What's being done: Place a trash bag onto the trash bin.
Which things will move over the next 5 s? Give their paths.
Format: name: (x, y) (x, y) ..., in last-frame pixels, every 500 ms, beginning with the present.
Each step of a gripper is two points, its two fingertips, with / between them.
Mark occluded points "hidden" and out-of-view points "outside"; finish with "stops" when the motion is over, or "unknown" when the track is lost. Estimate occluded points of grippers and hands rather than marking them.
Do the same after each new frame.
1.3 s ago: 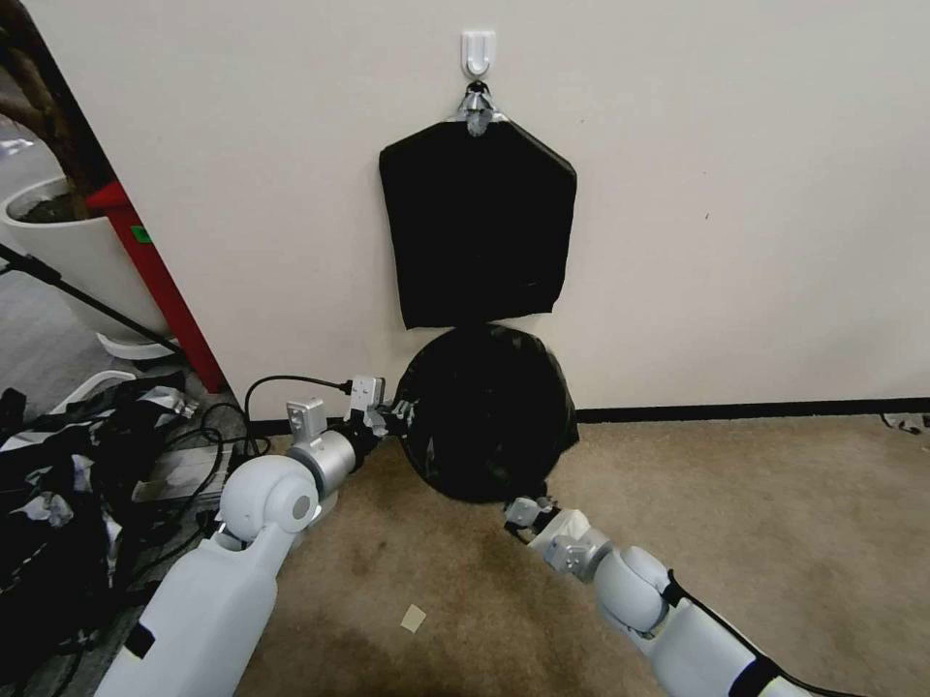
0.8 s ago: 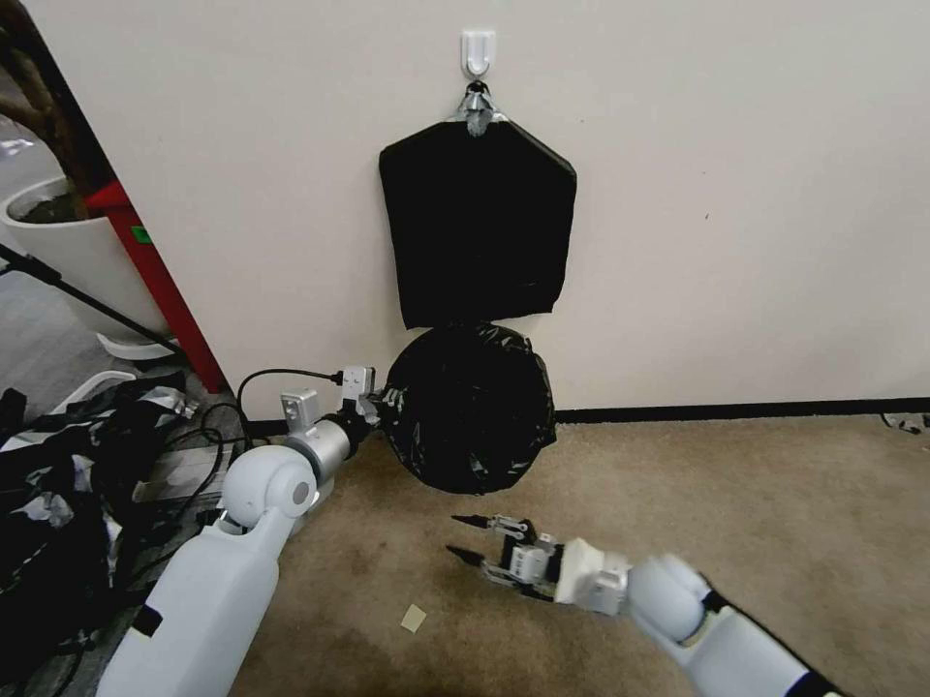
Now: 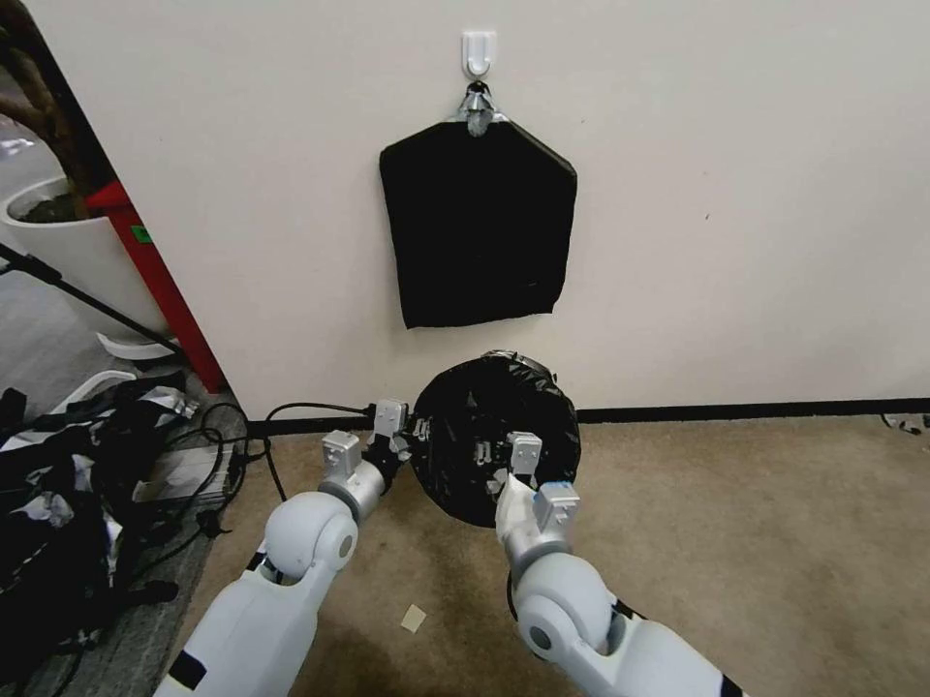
trash bin lined with black bag: (497, 439) (506, 450) (513, 463) (508, 468) (485, 480) (469, 494) (474, 488) stops
left gripper: (434, 423)/(440, 428) (446, 431)/(452, 437) (453, 442)/(459, 448) (447, 444)/(453, 450) (425, 458)/(431, 463) (399, 474)/(416, 479) (355, 432)/(409, 437) (310, 402)/(375, 393) (259, 404)/(332, 390) (209, 405)/(289, 387) (199, 405)/(280, 386)
right gripper: (472, 424)/(511, 414) (481, 430)/(523, 421) (487, 437)/(529, 428) (490, 442)/(532, 432) (472, 424)/(522, 407) (464, 370)/(529, 346) (485, 378)/(554, 358) (549, 362)/(620, 359) (574, 363)/(649, 359) (599, 364)/(677, 359) (604, 364)/(683, 359)

